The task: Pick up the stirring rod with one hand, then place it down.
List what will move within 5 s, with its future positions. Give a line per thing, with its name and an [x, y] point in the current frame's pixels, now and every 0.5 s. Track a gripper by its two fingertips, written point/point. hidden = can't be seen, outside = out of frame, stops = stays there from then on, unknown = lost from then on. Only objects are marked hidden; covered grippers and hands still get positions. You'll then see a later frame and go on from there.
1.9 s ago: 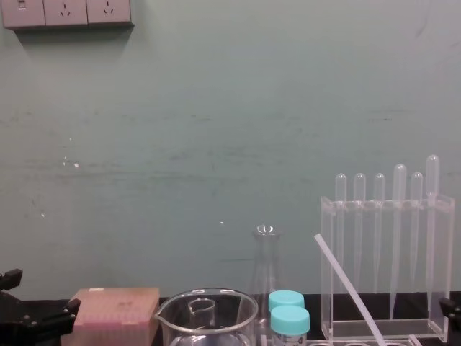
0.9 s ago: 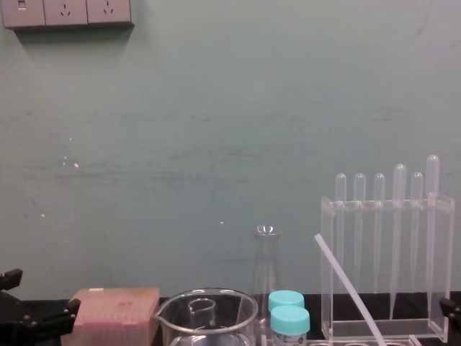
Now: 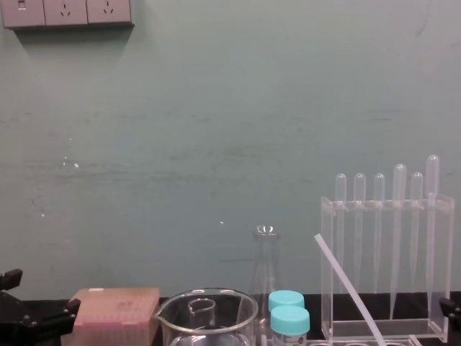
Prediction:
white stirring rod: [364, 316] [364, 316] [364, 316] [364, 316] [364, 316] [364, 316] [364, 316] [364, 316] [364, 316] [363, 271] [364, 235]
right gripper: [444, 305]/[460, 280] [444, 305]/[460, 280] [454, 254]/[460, 226] [369, 228]/[417, 190] [327, 258]/[367, 231] [308, 274]/[344, 253] [310, 272]/[340, 254] [319, 267]/[336, 257] [325, 265]/[334, 259] [328, 211]/[337, 206] [337, 172]/[347, 167]

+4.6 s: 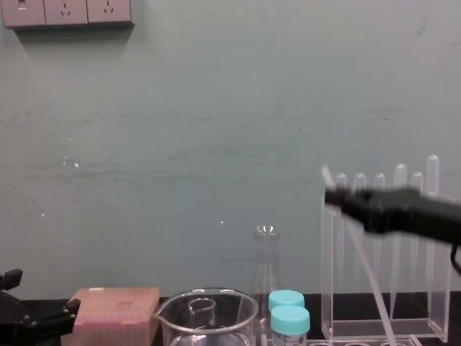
white stirring rod: [363, 260] [364, 229] [365, 209] [364, 205] [364, 202] stops
right gripper: [329, 197]/[338, 193] [339, 165]/[349, 160] [344, 144]/[356, 138] [344, 141]/[355, 135] [344, 137]/[355, 131] stops

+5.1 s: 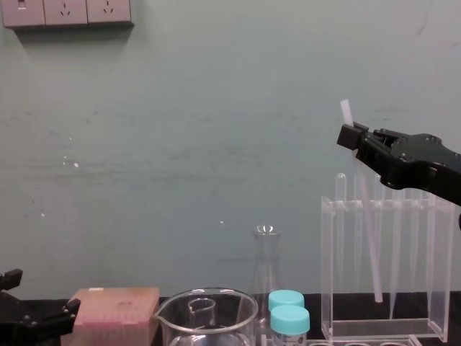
white stirring rod: [364, 201] [364, 201] [364, 201] [369, 206] [372, 228] [370, 258] [369, 283] [367, 290] [366, 298] [365, 304] [365, 311]
right gripper: [344, 136]/[355, 130] [344, 136]/[355, 130] [344, 136]/[355, 130] [348, 141]/[360, 135] [349, 164]/[360, 157] [344, 197]/[354, 190] [340, 224]/[350, 218] [338, 233]/[348, 225] [336, 241]/[346, 232] [354, 227]/[376, 215] [372, 213]/[406, 197]

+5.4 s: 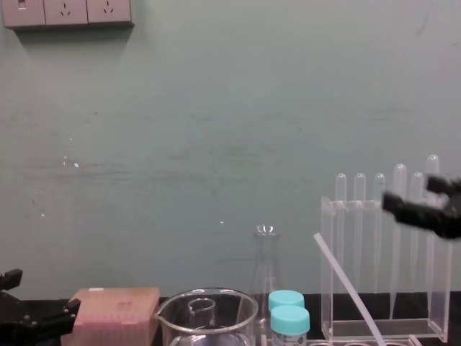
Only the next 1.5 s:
right gripper: [387, 202]/[431, 183] [410, 273]/[455, 257] stops

